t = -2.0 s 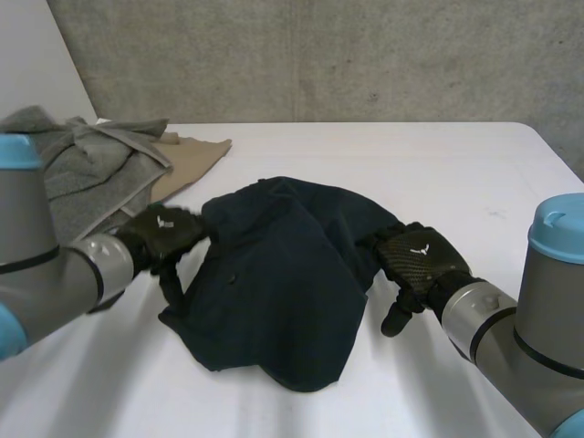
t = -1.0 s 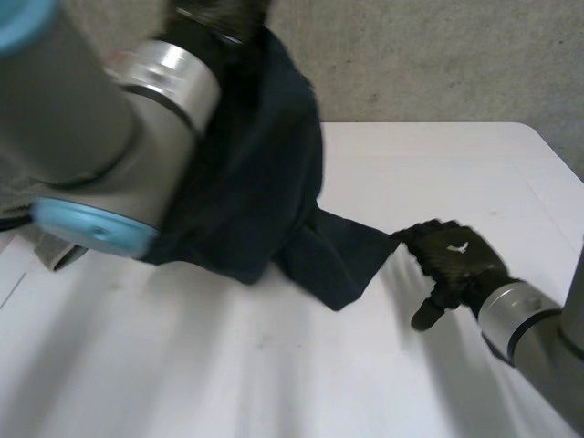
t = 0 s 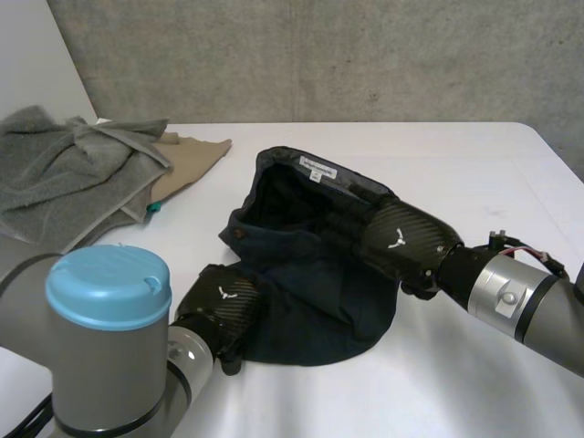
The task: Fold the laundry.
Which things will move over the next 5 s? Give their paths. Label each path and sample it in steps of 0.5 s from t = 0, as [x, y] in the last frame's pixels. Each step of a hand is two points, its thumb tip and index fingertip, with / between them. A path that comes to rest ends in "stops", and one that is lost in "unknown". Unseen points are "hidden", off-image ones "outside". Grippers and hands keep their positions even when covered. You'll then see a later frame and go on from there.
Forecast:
dark navy shorts: [312, 263] [308, 251] [290, 151] [285, 128] [293, 193] [296, 245] [297, 239] [297, 224] [304, 123] [309, 125] [307, 199]
left robot hand: [232, 369]/[265, 308] [244, 303]/[260, 280] [185, 62]/[200, 47] [200, 70]/[214, 51] [210, 198]/[237, 165] [181, 312]/[214, 243] [206, 325]/[232, 284] [212, 210]/[234, 173] [142, 43]/[166, 32] [166, 61]/[185, 55] [192, 197]/[210, 177]
right robot hand: [399, 282]/[330, 234] [383, 271]/[359, 248] [480, 114]/[462, 89] [432, 108]/[419, 86] [418, 223]/[390, 174] [436, 316]/[388, 236] [402, 287]/[378, 262] [431, 230]/[409, 197] [490, 80]/[468, 53] [445, 86]/[430, 60] [417, 219]/[397, 187]

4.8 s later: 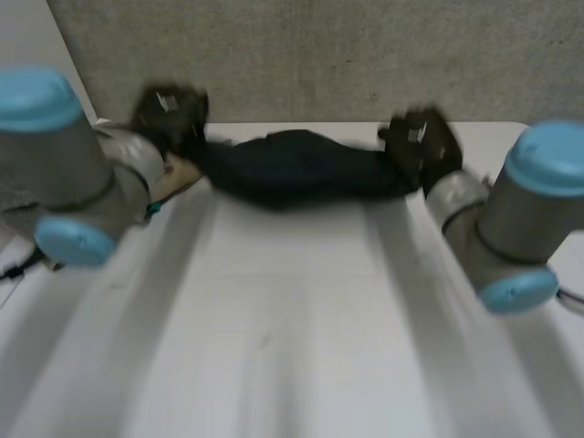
dark navy shorts: [299, 168] [319, 245] [330, 256] [313, 177] [310, 201] [323, 297] [317, 295] [312, 292] [309, 290] [309, 286] [311, 283]
left robot hand: [190, 153]/[203, 138] [195, 262]/[221, 236] [204, 244]/[230, 219] [200, 145]/[218, 125] [216, 243]/[236, 217] [193, 411]/[229, 366] [214, 272]/[243, 245] [212, 224]/[231, 202] [195, 237]/[216, 191] [205, 348]/[231, 294] [219, 416]/[248, 374]
right robot hand: [401, 181]/[384, 150] [440, 276]/[416, 242] [452, 256]/[430, 225] [423, 169]/[407, 141] [400, 245]/[381, 214] [457, 357]/[427, 325] [443, 344]/[413, 311] [439, 338]/[408, 304] [440, 332]/[405, 289] [434, 307]/[405, 267] [440, 307]/[416, 275]

